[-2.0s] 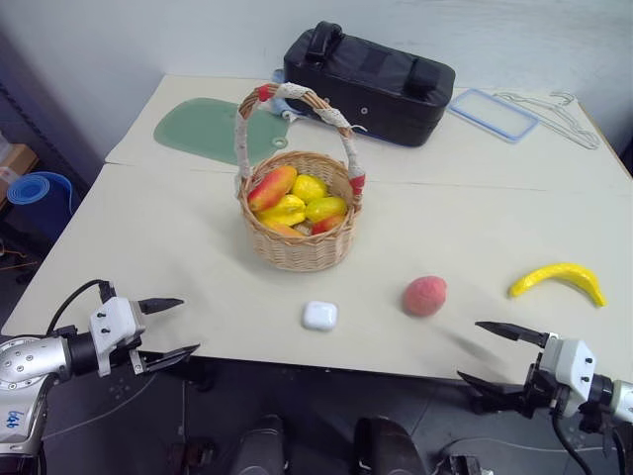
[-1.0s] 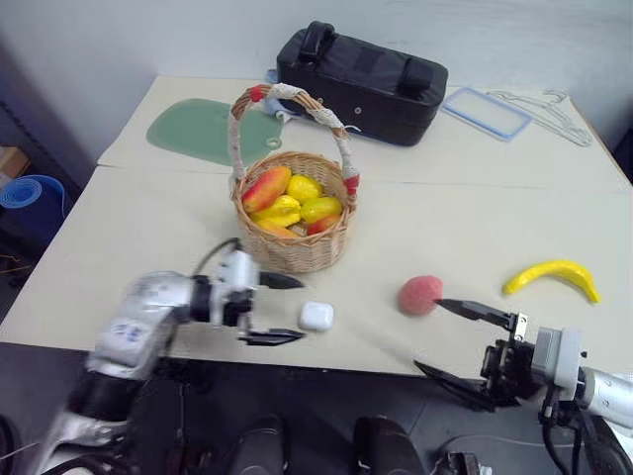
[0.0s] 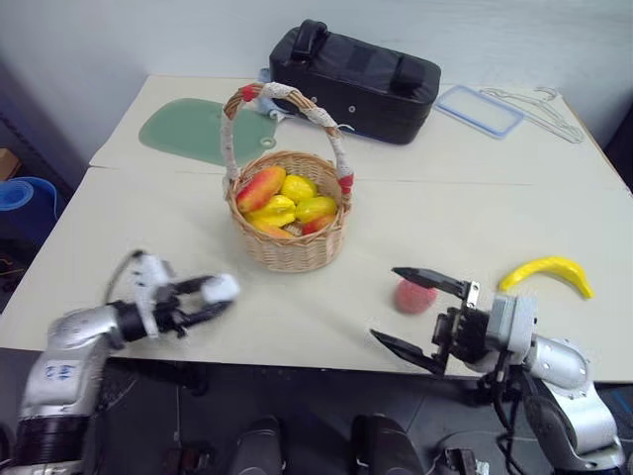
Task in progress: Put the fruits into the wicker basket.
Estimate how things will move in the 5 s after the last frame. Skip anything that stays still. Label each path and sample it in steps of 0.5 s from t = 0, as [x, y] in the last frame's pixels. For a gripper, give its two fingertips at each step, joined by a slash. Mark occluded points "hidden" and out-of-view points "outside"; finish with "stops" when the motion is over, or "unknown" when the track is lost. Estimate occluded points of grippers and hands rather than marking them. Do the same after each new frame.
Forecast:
white earbud case: [220, 289] [130, 260] [123, 266] [113, 271] [111, 271] [105, 274] [97, 277] [110, 270] [108, 273] [102, 277] [111, 271]
pink peach: [415, 294] [419, 296] [415, 295] [405, 292] [404, 299] [343, 265] [274, 217] [282, 216] [279, 218] [274, 218] [283, 217]
yellow banana: [548, 270] [552, 275] [546, 271] [537, 263] [537, 263] [532, 261] [526, 257] [534, 262] [532, 260] [527, 255] [534, 264]
wicker basket: [289, 203] [294, 203] [288, 203] [275, 204] [275, 204] [268, 204] [260, 204] [274, 202] [271, 204] [264, 205] [275, 203]
left gripper: [220, 278]/[232, 301] [117, 245]/[153, 246] [180, 266]/[198, 316] [241, 293]/[246, 350] [238, 298]/[246, 350] [228, 281]/[245, 329] [220, 268]/[242, 313] [260, 272]/[274, 325] [291, 277]/[293, 333] [287, 278]/[293, 333] [281, 282]/[290, 337]
right gripper: [391, 269]/[370, 330] [371, 269]/[353, 332] [526, 319]/[493, 357] [455, 254]/[428, 295] [401, 281]/[391, 303] [340, 231]/[323, 262] [275, 163]/[244, 204] [428, 242]/[403, 286] [625, 360]/[564, 371] [615, 250]/[570, 258] [507, 238]/[501, 243]

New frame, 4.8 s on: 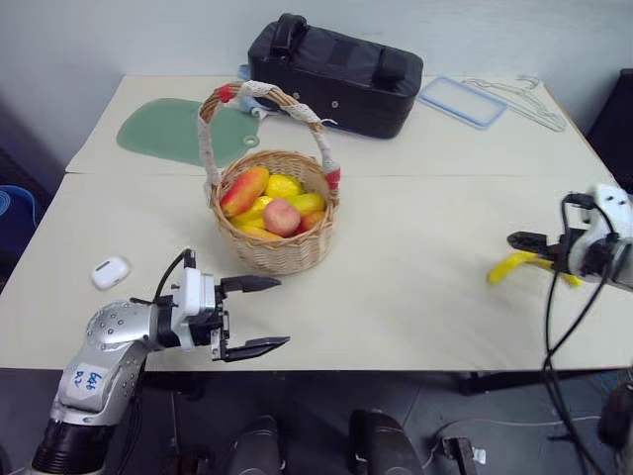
white earbud case: [110, 272] [113, 269] [105, 275] [97, 280] [97, 280] [97, 280] [95, 280] [94, 280] hidden hidden [83, 288]
pink peach: [282, 217] [285, 217] [277, 218] [270, 219] [270, 219] [270, 219] [272, 219] [267, 219] [261, 221] [330, 209] [453, 181]
yellow banana: [534, 263] [533, 265] [527, 259] [520, 253] [396, 232] [259, 197] [257, 194] [263, 202] [254, 204] [322, 190] [450, 159]
wicker basket: [274, 203] [277, 204] [269, 205] [260, 206] [260, 206] [260, 206] [260, 206] [252, 207] [246, 207] [323, 192] [459, 164]
left gripper: [282, 283]/[291, 337] [280, 281]/[290, 336] [275, 274]/[287, 329] [271, 267]/[284, 322] [240, 267]/[261, 318] [185, 261]/[218, 305] [169, 261]/[202, 304] [172, 256]/[204, 301] [182, 246]/[212, 291] [202, 239]/[228, 283] [232, 229]/[252, 274]
right gripper: [514, 235]/[507, 239] [497, 243]/[492, 249] [499, 250]/[493, 257] [501, 256]/[494, 264] [413, 250]/[402, 270] [290, 222]/[278, 244] [297, 211]/[291, 248] [313, 190]/[304, 236] [293, 163]/[283, 192] [355, 162]/[352, 171] [496, 139]/[484, 150]

